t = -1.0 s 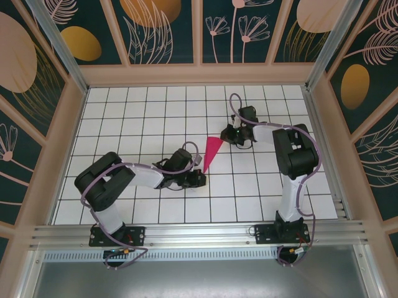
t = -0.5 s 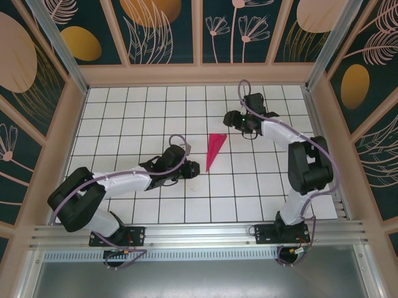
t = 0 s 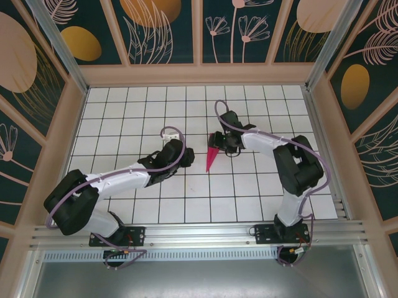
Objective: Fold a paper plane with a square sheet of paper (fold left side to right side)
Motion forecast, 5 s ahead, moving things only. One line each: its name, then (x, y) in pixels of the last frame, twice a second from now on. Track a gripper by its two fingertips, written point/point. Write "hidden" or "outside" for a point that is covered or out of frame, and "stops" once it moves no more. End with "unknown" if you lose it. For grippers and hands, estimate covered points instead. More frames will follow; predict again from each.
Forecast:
red folded paper plane: (214, 148) (219, 152) (224, 156) (224, 157) (224, 158) (223, 158) (223, 154) (222, 145) (221, 135) stops
robot's left gripper: (182, 153)/(190, 152) (178, 152)/(187, 150) (174, 150)/(187, 148) (167, 150)/(185, 147) (167, 151)/(185, 148) (166, 151)/(185, 148) (166, 151)/(185, 148) (165, 152)/(183, 148) (164, 152)/(183, 148) (164, 152)/(183, 148) (161, 151)/(181, 146)
robot's right gripper: (212, 144)/(222, 147) (216, 148)/(216, 148) (230, 149)/(239, 152) (219, 160)/(226, 162) (221, 163)/(230, 165) (220, 163)/(230, 165) (222, 166)/(222, 166) (221, 141)/(221, 141) (220, 143)/(222, 143) (219, 144)/(225, 144) (220, 135)/(230, 135)

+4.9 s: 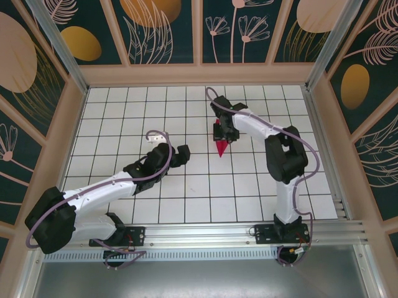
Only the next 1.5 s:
robot's left gripper: (163, 152)/(184, 148) (124, 138)/(146, 129) (98, 149)/(121, 139) (109, 142)/(132, 138)
robot's right gripper: (219, 139)/(228, 138) (258, 121)/(281, 127) (280, 152)/(300, 161) (273, 137)/(293, 142)

